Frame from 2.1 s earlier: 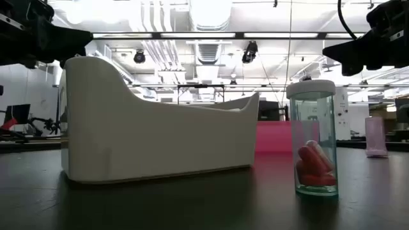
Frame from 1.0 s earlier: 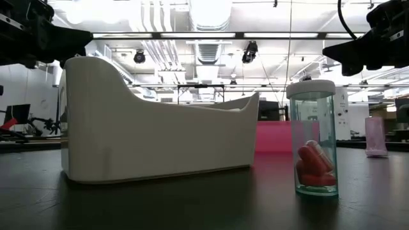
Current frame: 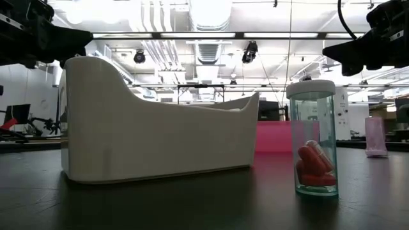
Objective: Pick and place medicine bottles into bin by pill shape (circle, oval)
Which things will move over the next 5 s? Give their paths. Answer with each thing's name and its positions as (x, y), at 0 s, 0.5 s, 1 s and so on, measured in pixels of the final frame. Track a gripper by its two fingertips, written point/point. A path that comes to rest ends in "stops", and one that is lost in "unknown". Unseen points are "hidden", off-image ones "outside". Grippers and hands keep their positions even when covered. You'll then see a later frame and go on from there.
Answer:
left gripper: (93, 35)/(93, 38) (93, 35)/(93, 38) (93, 27)/(92, 30) (72, 0)/(78, 37) (103, 19)/(89, 48) (134, 39)/(101, 59) (149, 60)/(107, 73) (141, 85)/(106, 92) (133, 109)/(106, 111) (128, 120)/(108, 121) (124, 128)/(111, 128)
right gripper: (323, 50)/(323, 53) (323, 50)/(323, 53) (323, 45)/(323, 48) (322, 40)/(323, 43) (327, 25)/(328, 27) (331, 9)/(333, 10) (334, 0)/(336, 0) stops

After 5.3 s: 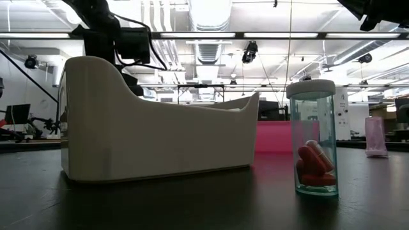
clear teal medicine bottle: hidden hidden (210, 9) hidden hidden hidden hidden hidden hidden hidden (160, 1)
left gripper: (121, 132)/(112, 132) (139, 102)/(132, 103) (202, 3)/(199, 10) outside outside outside outside outside outside outside outside
right gripper: (334, 0)/(336, 0) (333, 0)/(336, 0) (323, 0)/(327, 0) (277, 0)/(280, 2) (232, 0)/(233, 4) outside outside outside outside outside (169, 0)/(172, 0)

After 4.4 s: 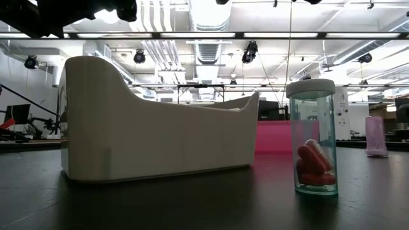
clear teal medicine bottle: hidden (160, 1) (204, 39) (244, 65) (257, 97) (261, 118) hidden hidden hidden hidden hidden
right gripper: outside (169, 0)/(172, 0) (209, 30)/(215, 34) (243, 56)/(252, 58) (253, 90)/(262, 90) (255, 116)/(263, 116) (251, 126)/(260, 126) (248, 126)/(261, 126) (245, 125)/(261, 125) (246, 95)/(257, 97) (247, 66)/(253, 69)

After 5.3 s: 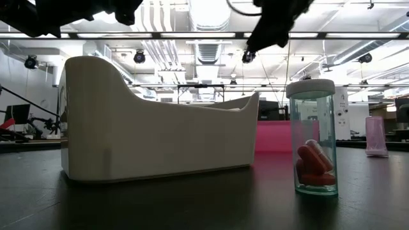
teal medicine bottle with pink pills: hidden hidden hidden hidden hidden hidden hidden hidden hidden (181, 100) (173, 69)
left gripper: outside outside outside (186, 72)/(174, 83) (184, 96)/(170, 102) (183, 119)/(165, 122) (182, 129)/(165, 131) (180, 132)/(169, 133) (182, 117)/(174, 118) (187, 90)/(175, 92) (180, 53)/(164, 58)
right gripper: (247, 48)/(250, 52) (264, 37)/(266, 40) (281, 26)/(282, 29) (295, 17)/(295, 20) (295, 17)/(295, 20) (295, 17)/(295, 20) (295, 17)/(295, 20) (295, 17)/(295, 20) (295, 17)/(295, 20) (295, 18)/(295, 21) (296, 23)/(296, 27)

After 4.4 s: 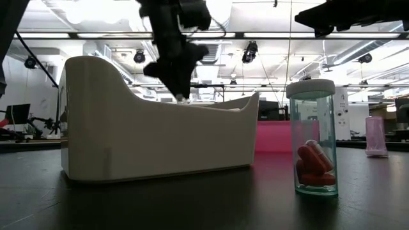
teal medicine bottle with pink pills: (183, 107) (175, 75) (167, 44) (138, 60) hidden hidden hidden hidden hidden hidden hidden
left gripper: (188, 98)/(178, 99) (181, 60)/(166, 65) (174, 23)/(155, 30) (147, 42)/(127, 41) (133, 93)/(115, 92) (132, 108)/(115, 106) (130, 95)/(112, 93) (127, 77)/(107, 75) (162, 38)/(152, 36) (188, 26)/(184, 26) (191, 23)/(189, 26)
right gripper: (295, 17)/(295, 20) (295, 22)/(296, 25) (296, 28)/(297, 31) (297, 30)/(297, 33) (296, 26)/(296, 29) (295, 25)/(296, 28) (295, 25)/(296, 28) (295, 25)/(296, 28) (295, 25)/(296, 28) (295, 29)/(295, 32) (281, 33)/(282, 37)

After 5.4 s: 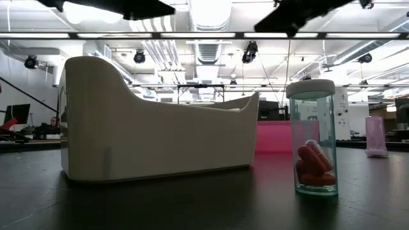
left gripper: (175, 10)/(173, 13) (153, 8)/(152, 11) stops
right gripper: (254, 27)/(256, 30) (220, 33)/(222, 36) (210, 64)/(212, 67) (212, 95)/(214, 96) (206, 117)/(211, 118) (202, 123)/(213, 123) (198, 128)/(213, 128) (199, 130)/(210, 130) (201, 129)/(209, 129) (202, 127)/(210, 127) (203, 125)/(210, 125)

